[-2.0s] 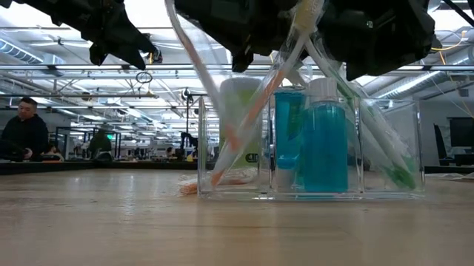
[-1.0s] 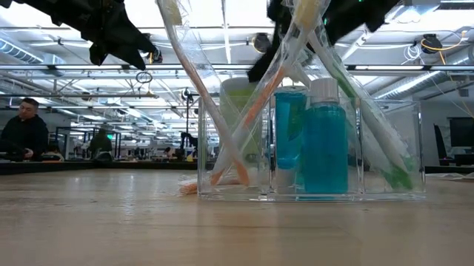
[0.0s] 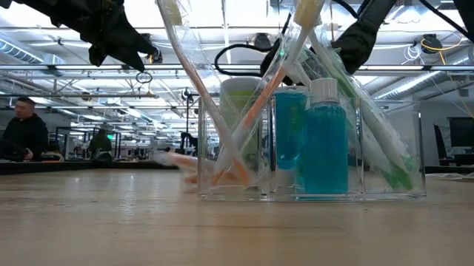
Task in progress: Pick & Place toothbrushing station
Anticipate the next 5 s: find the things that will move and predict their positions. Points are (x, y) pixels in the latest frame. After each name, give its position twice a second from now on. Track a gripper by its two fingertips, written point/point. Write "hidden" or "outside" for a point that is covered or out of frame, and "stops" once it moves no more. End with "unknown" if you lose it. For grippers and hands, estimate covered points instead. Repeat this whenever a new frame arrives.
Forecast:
wrapped orange toothbrush: (228, 171) (231, 170) (233, 176) (234, 178) (233, 175) (241, 161) (259, 96) (259, 69) (251, 83) (245, 91) (243, 91)
wrapped green toothbrush: (364, 111) (364, 111) (364, 111) (364, 111) (364, 111) (364, 111) (364, 111) (384, 96) (380, 103) stops
robot's left gripper: (155, 53)/(155, 52) (155, 54)/(155, 53) (155, 54)/(155, 52) (155, 53)/(155, 52) (155, 54)/(155, 53) (155, 54)/(155, 53) (155, 54)/(155, 53) (162, 53)/(163, 51) (204, 55)/(208, 39) (235, 97)/(238, 86) (243, 110)/(248, 103)
robot's right gripper: (255, 168)/(254, 166) (265, 166)/(265, 161) (253, 146)/(251, 140) (252, 156)/(249, 151) (261, 172)/(258, 166) (269, 172)/(269, 171) (265, 95)/(264, 94) (276, 72)/(276, 72) (278, 102)/(278, 102) (265, 91)/(265, 91) (264, 88)/(264, 88)

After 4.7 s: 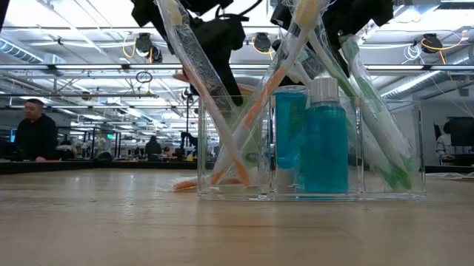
wrapped orange toothbrush: (244, 91) (242, 91) (227, 86) (238, 167) (238, 180) (238, 180) (238, 180) (242, 180) (249, 178) (256, 177) (256, 177)
wrapped orange toothbrush: (231, 182) (231, 182) (231, 182) (236, 179) (238, 182) (238, 182) (238, 182) (243, 182) (248, 181) (253, 181) (253, 181)
wrapped green toothbrush: (378, 108) (379, 106) (372, 112) (367, 112) (367, 112) (361, 115) stops
robot's left gripper: (237, 112)/(241, 105) (245, 107)/(246, 105) (260, 93)/(260, 93) (272, 82)/(272, 82) (246, 118)/(247, 117) (223, 148)/(223, 148) (210, 174)/(209, 174) (228, 180)/(228, 180) (227, 181)/(227, 181) (230, 190)/(230, 190) (233, 188)/(233, 188)
robot's right gripper: (264, 89)/(264, 89) (265, 88)/(264, 88) (255, 64)/(254, 63) (247, 16)/(247, 16) (268, 43)/(268, 45) (312, 116)/(311, 113) (333, 143)/(328, 145) (307, 150)/(303, 152) (293, 137)/(296, 140) (303, 150)/(310, 157) (287, 151)/(294, 160)

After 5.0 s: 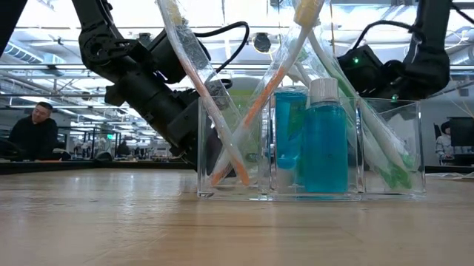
wrapped orange toothbrush: (256, 177) (256, 177) (256, 177) (256, 177) (256, 177) (256, 177) (256, 176) (257, 174) (256, 132) (254, 64) (249, 24)
robot's left gripper: (233, 188)/(233, 188) (232, 189)/(232, 189) (231, 189)/(232, 189) (231, 189)/(231, 189) (231, 189)/(231, 189) (231, 189)/(231, 189) (232, 188)/(232, 189) (232, 188)/(232, 188) (234, 179)/(234, 179) (220, 117)/(220, 117) (218, 124)/(218, 123)
robot's right gripper: (287, 151)/(294, 160) (276, 150)/(282, 159) (277, 149)/(277, 150) (260, 146)/(270, 162) (270, 151)/(284, 167) (261, 150)/(275, 167) (268, 160)/(278, 168) (267, 156)/(267, 156) (252, 121)/(252, 121) (257, 42)/(257, 42) outside

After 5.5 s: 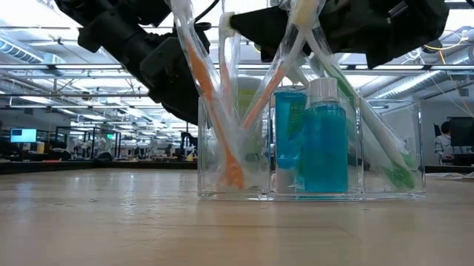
wrapped orange toothbrush: (229, 98) (225, 110) (222, 117) stops
wrapped orange toothbrush: (253, 181) (253, 181) (253, 181) (253, 181) (254, 169) (255, 110) (256, 52) (252, 4) (229, 3) (216, 19) (214, 27)
robot's left gripper: (218, 124)/(218, 124) (218, 124)/(218, 124) (218, 124)/(218, 124) (220, 126)/(220, 126) (217, 129)/(218, 129) (217, 128)/(217, 127) (201, 95)/(201, 95) (190, 112)/(191, 112) stops
robot's right gripper: (234, 19)/(234, 19) outside/(233, 9) (257, 83)/(262, 91) (249, 149)/(254, 153) (237, 170)/(244, 171) (241, 166)/(241, 166) (232, 71)/(232, 71) outside outside outside outside

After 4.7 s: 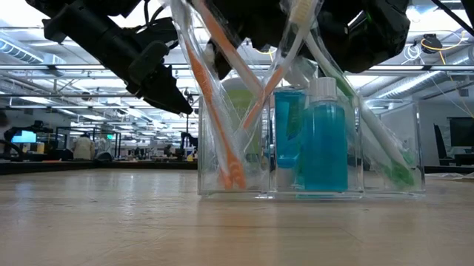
wrapped orange toothbrush: (213, 30) (212, 25) (202, 39) (200, 62) (206, 70) (225, 73) (229, 74) stops
robot's left gripper: (193, 111)/(193, 111) (193, 111)/(193, 111) (195, 109)/(195, 108) (194, 111)/(194, 110) (194, 111)/(194, 110) (194, 107)/(194, 106) outside (95, 0)/outside (93, 34)/(91, 32) (93, 49)/(92, 48) (88, 37)/(87, 35)
robot's right gripper: outside outside outside outside outside outside outside outside (373, 22)/(364, 33) (359, 41)/(355, 48) (364, 43)/(359, 51)

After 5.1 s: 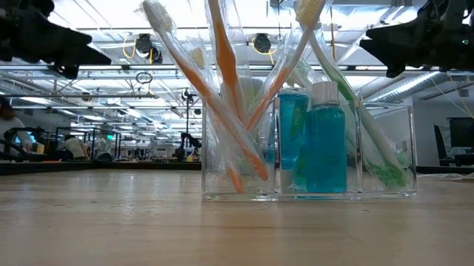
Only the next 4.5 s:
robot's left gripper: (91, 39)/(90, 37) (109, 61)/(108, 60) (116, 74)/(115, 73) (118, 71)/(117, 70) stops
robot's right gripper: (366, 40)/(361, 48) (367, 43)/(361, 51) (363, 69)/(359, 75) (361, 75)/(358, 81) stops

